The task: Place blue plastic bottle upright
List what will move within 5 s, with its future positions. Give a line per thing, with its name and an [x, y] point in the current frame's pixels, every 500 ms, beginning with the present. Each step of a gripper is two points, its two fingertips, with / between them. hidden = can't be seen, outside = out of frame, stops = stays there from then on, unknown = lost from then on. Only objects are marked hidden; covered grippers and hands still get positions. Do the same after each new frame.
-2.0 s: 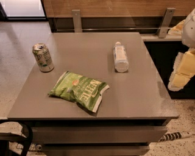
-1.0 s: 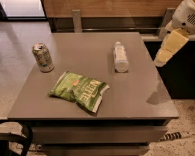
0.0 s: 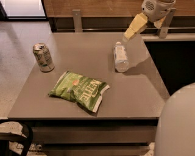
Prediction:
robot gripper with yellow fingers: [125, 40]/[159, 28] [116, 37]/[150, 28] [110, 37]/[146, 30] [106, 39]/[145, 34] [102, 41]/[143, 39] [102, 44]/[144, 42] [103, 46]/[144, 46] [102, 49]/[143, 50] [101, 52]/[140, 54] [104, 58]/[137, 59] [111, 61]/[131, 61]

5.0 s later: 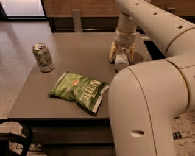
clear plastic bottle with blue and white label: [121, 58] [123, 56] [121, 56] [124, 52] [129, 46] [133, 38] [136, 30] [139, 26] [139, 24] [136, 25] [134, 27]
robot gripper with yellow fingers: [111, 61]/[131, 61] [114, 61]/[131, 60] [113, 61]/[129, 59] [115, 57]/[132, 56] [120, 51]/[136, 48] [124, 44]/[139, 40] [127, 34]/[140, 31] [129, 31]/[141, 27] [130, 30]/[140, 25] [128, 33]/[138, 26] [127, 35]/[135, 28]

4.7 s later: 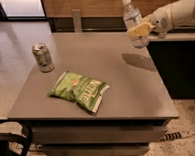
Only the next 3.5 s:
clear plastic bottle with blue and white label: [136, 26] [133, 28] [131, 30] [129, 32] [126, 35] [125, 36] [125, 37] [125, 38]
robot gripper with yellow fingers: [128, 34]/[137, 27] [126, 36]/[134, 29] [124, 38]/[131, 31] [121, 40]/[129, 33] [119, 42]/[127, 34] [118, 43]/[125, 35] stops

